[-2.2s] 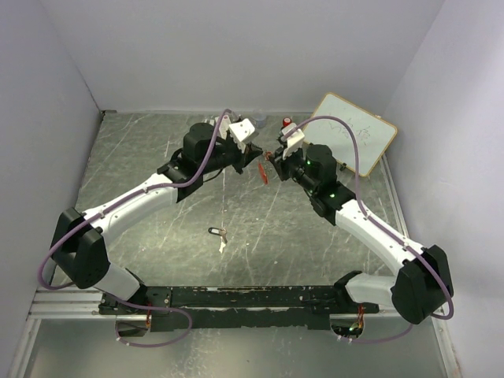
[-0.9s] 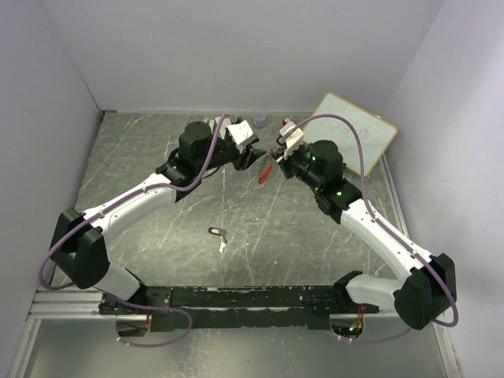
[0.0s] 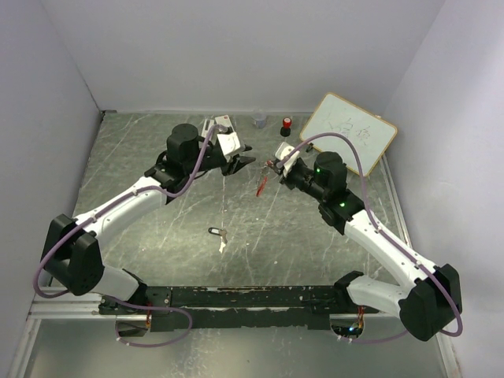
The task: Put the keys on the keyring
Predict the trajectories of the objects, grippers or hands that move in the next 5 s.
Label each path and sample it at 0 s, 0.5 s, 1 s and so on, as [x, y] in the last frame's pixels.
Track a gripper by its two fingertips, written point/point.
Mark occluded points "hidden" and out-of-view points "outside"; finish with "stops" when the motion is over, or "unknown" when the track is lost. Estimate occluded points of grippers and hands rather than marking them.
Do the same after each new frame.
metal keyring holder with red handle: [262, 181] [261, 182] [259, 183] [261, 185] [263, 185] [265, 182] [261, 176] [263, 171] [268, 170] [269, 173] [270, 176]
robot's left gripper: [253, 150]/[256, 160] [260, 163]/[260, 169] [260, 163]/[261, 170] [261, 165]/[262, 171] [262, 167]/[262, 169] [263, 167]/[263, 167] [259, 159]/[259, 159] [259, 156]/[259, 156] [252, 151]/[257, 161] [261, 149]/[265, 159] [266, 157]/[269, 166]

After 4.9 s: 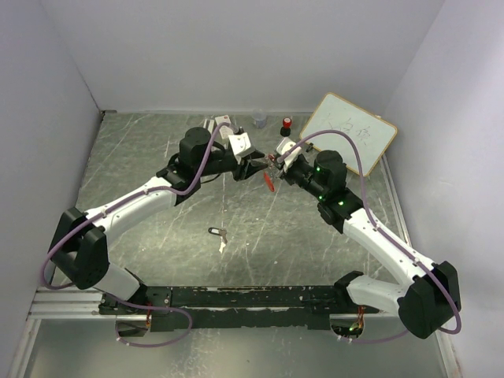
robot's left gripper: [266, 157]/[269, 166] [266, 157]/[269, 164] [268, 158]/[269, 162] [267, 158]/[267, 158] [264, 155]/[264, 155] [261, 151]/[264, 158] [257, 148]/[262, 156] [260, 145]/[264, 154] [266, 153]/[268, 162] [267, 157]/[269, 163] [268, 161]/[268, 161]

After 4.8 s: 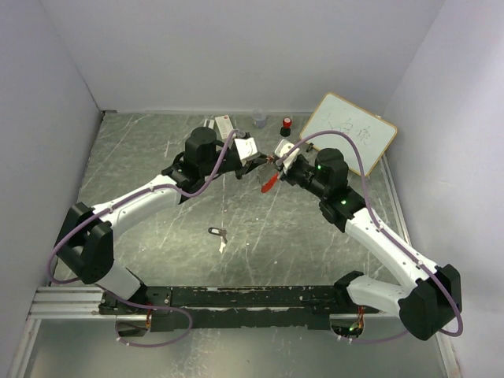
metal keyring holder with red handle: [266, 178] [267, 177] [267, 172] [265, 170] [268, 174] [264, 174] [260, 177] [257, 183] [256, 191] [257, 191] [234, 182]
key with red tag: [271, 160] [272, 160] [272, 156] [272, 158] [274, 160] [270, 160] [267, 166] [266, 174] [264, 182] [264, 181] [243, 174]
robot's left gripper: [268, 159]/[269, 161] [266, 161]/[266, 161] [263, 154]/[263, 154] [259, 154]/[259, 154] [256, 150]/[258, 153] [230, 132]/[240, 141] [227, 139]/[237, 147] [220, 139]/[230, 145] [208, 137]/[218, 142] [201, 137]/[212, 142] [189, 135]/[200, 138]
robot's right gripper: [271, 158]/[271, 157] [272, 158]/[272, 157] [273, 157]/[274, 156] [272, 159]/[273, 157] [272, 158]/[273, 157] [271, 158]/[272, 157] [268, 166]/[268, 165] [266, 172]/[267, 171] [262, 180]/[263, 179] [262, 181]/[263, 180] [246, 169]/[247, 168]

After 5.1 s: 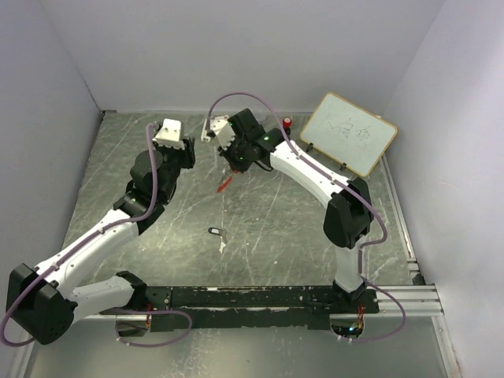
metal keyring holder with red handle: [225, 179] [225, 191] [244, 196] [257, 200] [257, 200] [257, 200] [257, 200] [257, 200] [257, 200] [257, 196] [249, 201]
key with red tag: [235, 171] [235, 187] [260, 200] [276, 207] [276, 207] [276, 207] [276, 207] [276, 207] [277, 208] [270, 206] [237, 206]
robot's left gripper: [182, 135]/[192, 137] [177, 138]/[187, 140] [184, 141]/[193, 142] [187, 142]/[195, 144] [185, 145]/[199, 146] [197, 156]/[212, 159] [203, 161]/[218, 164] [203, 161]/[217, 164] [203, 162]/[217, 165] [205, 156]/[218, 160] [206, 157]/[218, 161]
robot's right gripper: [233, 168]/[234, 167] [235, 185]/[235, 184] [257, 193]/[258, 192] [275, 195]/[281, 190] [267, 183]/[273, 180] [258, 176]/[265, 174] [255, 175]/[261, 172] [257, 176]/[258, 175] [259, 176]/[260, 176] [259, 173]/[259, 172] [250, 182]/[250, 181]

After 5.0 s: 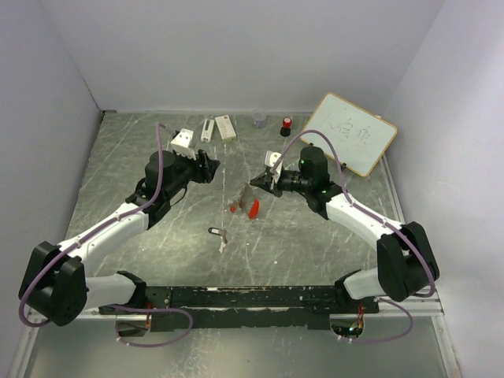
metal keyring holder with red handle: [249, 202] [248, 198] [253, 198] [260, 198] [259, 201] [257, 199] [259, 200] [259, 202] [259, 205] [256, 205] [250, 203]
key with red tag: [234, 206] [245, 191] [261, 198] [255, 200] [262, 201] [261, 195] [255, 196] [262, 202] [259, 201] [254, 202] [251, 203]
key with black tag: [218, 233] [218, 233] [218, 233] [218, 233] [218, 233] [218, 233] [223, 229] [228, 212] [234, 193] [240, 186] [245, 184]
robot's left gripper: [206, 157]/[218, 161] [207, 161]/[219, 165] [218, 195]/[230, 199] [217, 219]/[227, 223] [216, 224]/[226, 229] [220, 224]/[225, 227] [225, 219]/[225, 219] [227, 204]/[227, 204] [234, 181]/[234, 181] [247, 177]/[247, 177] [246, 177]/[246, 177]
robot's right gripper: [250, 182]/[250, 181] [251, 181]/[252, 180] [255, 178]/[256, 177] [258, 176]/[258, 175] [260, 179]/[260, 178] [261, 180]/[261, 179] [262, 180]/[262, 179] [262, 179]/[263, 178] [259, 186]/[259, 184] [256, 187]/[257, 185] [252, 181]/[252, 180]

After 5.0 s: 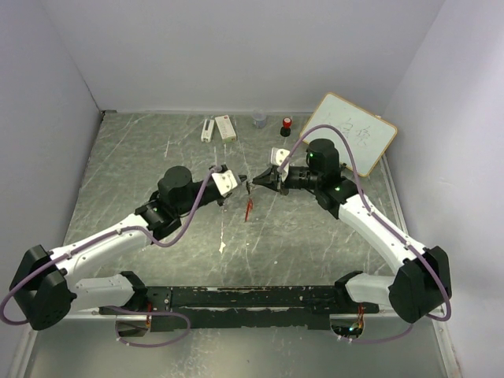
metal keyring holder with red handle: [250, 202] [254, 202] [256, 202] [250, 202] [252, 199] [252, 200] [250, 197] [253, 190] [259, 179] [263, 170] [265, 161]
key with red tag: [251, 203] [254, 200] [248, 200] [251, 200] [250, 197] [248, 198] [249, 197] [253, 189] [260, 179] [270, 173] [278, 168]
key with black tag: [246, 183] [242, 182] [243, 183] [244, 183] [245, 184] [245, 183] [245, 183] [240, 177] [234, 167] [238, 162] [241, 158]
robot's left gripper: [246, 177]/[246, 177] [244, 177]/[244, 177] [245, 177]/[245, 177] [246, 177]/[246, 177] [246, 179]/[246, 179] [247, 179]/[247, 179] [247, 179]/[247, 179] [243, 171]/[243, 171] [235, 162]/[235, 162] [237, 155]/[237, 155] [243, 152]/[243, 152]
robot's right gripper: [252, 181]/[252, 180] [252, 183]/[252, 181] [252, 183]/[252, 181] [251, 182]/[251, 181] [249, 177]/[250, 176] [249, 178]/[249, 177] [249, 176]/[250, 174] [253, 169]/[253, 168] [264, 154]/[264, 153] [271, 137]/[272, 136] [275, 139]/[276, 139]

